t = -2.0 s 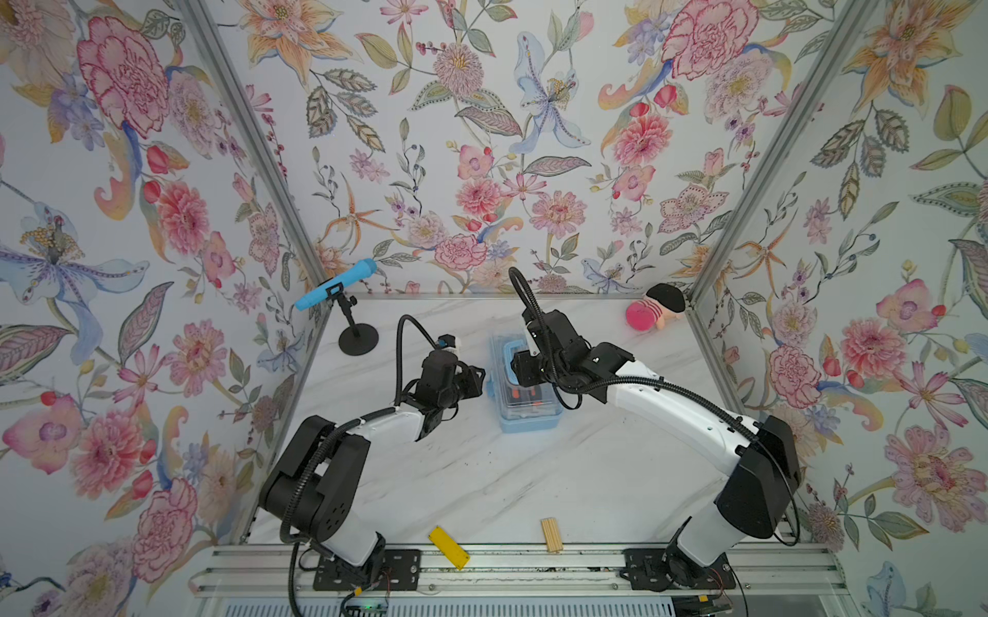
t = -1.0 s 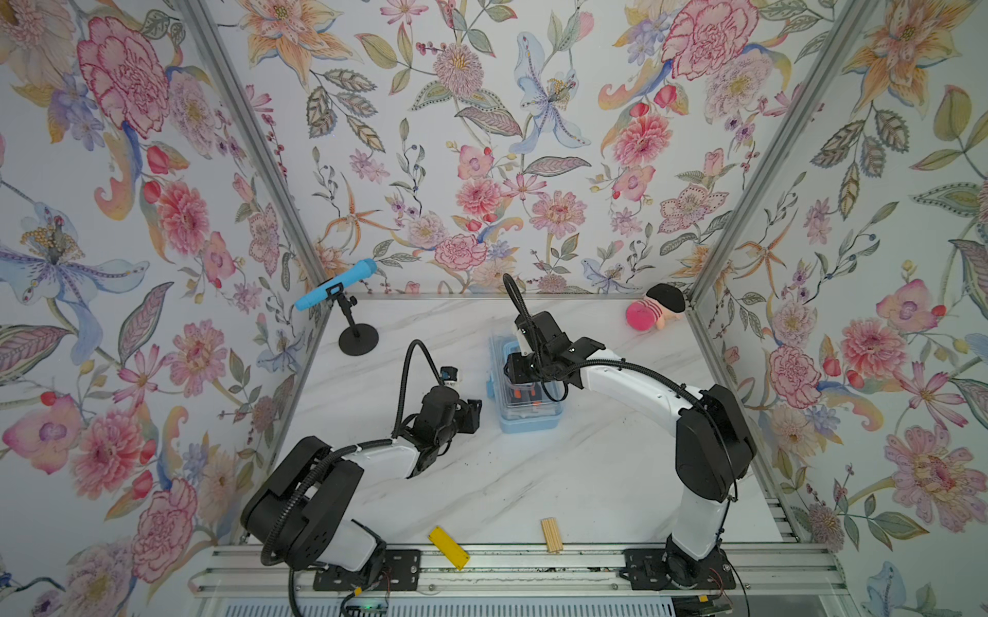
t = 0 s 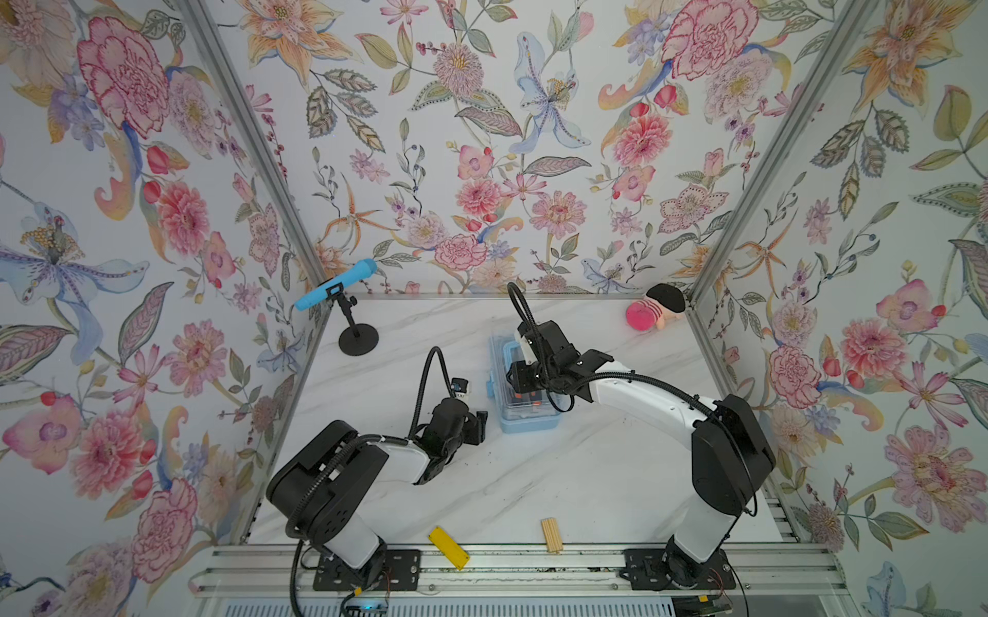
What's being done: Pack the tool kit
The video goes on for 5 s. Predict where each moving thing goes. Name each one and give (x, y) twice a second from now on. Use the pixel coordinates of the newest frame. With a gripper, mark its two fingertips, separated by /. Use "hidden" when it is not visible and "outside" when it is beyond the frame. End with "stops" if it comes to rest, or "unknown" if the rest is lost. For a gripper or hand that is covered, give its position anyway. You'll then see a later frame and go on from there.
robot's left gripper: (465, 411)/(487, 415) (476, 401)/(497, 405) (485, 407)/(506, 413) (483, 404)/(504, 409) (484, 398)/(504, 403) (479, 388)/(500, 392) (477, 384)/(498, 388) (475, 380)/(496, 384) (475, 376)/(496, 377) (479, 374)/(497, 373) (492, 372)/(503, 371)

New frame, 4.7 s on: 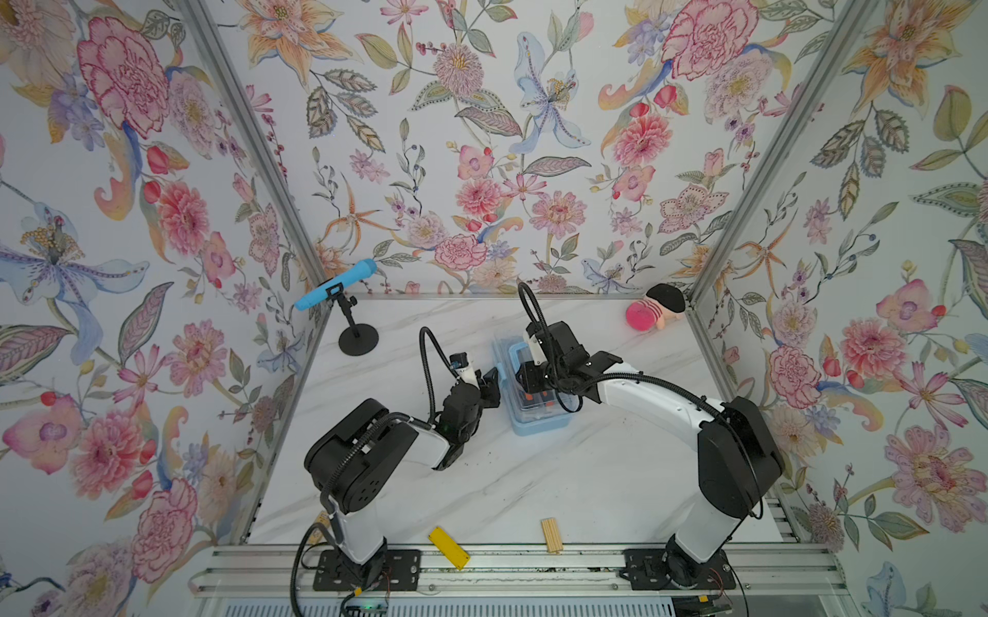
robot's left gripper: (482, 372)/(497, 371) (498, 376)/(502, 375) (502, 374)/(503, 374) (493, 375)/(498, 375) (477, 380)/(482, 380) (477, 388)/(481, 387) (486, 389)/(490, 388) (488, 385)/(491, 385) (492, 381)/(493, 381) (481, 384)/(490, 383) (463, 387)/(485, 385)
robot's right gripper: (516, 379)/(528, 377) (516, 379)/(527, 377) (516, 378)/(524, 377) (520, 383)/(530, 382) (552, 361)/(565, 362) (574, 364)/(586, 367) (561, 362)/(572, 365) (554, 364)/(565, 366) (549, 363)/(559, 365) (545, 367)/(555, 370) (548, 386)/(559, 389)

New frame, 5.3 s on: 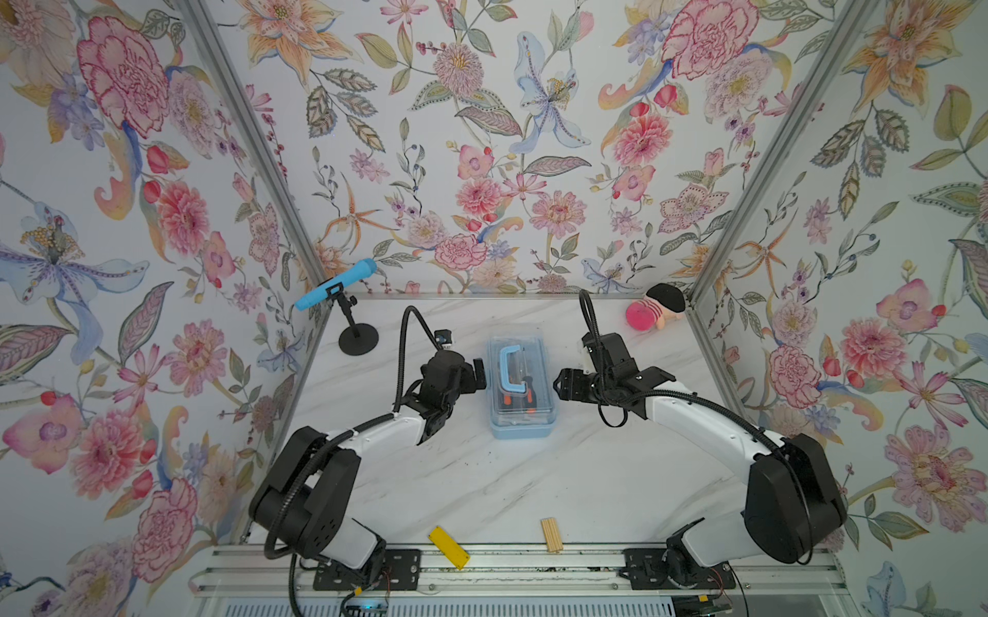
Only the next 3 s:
robot's left gripper: (445, 365)/(481, 362) (402, 364)/(444, 363) (379, 384)/(423, 383) (329, 399)/(372, 384) (348, 406)/(388, 400) (352, 397)/(392, 392) (349, 388)/(390, 382)
robot's right gripper: (555, 385)/(580, 389) (586, 372)/(626, 375) (598, 384)/(638, 381) (601, 375)/(642, 372) (620, 372)/(662, 372) (634, 384)/(673, 387) (630, 382)/(668, 383)

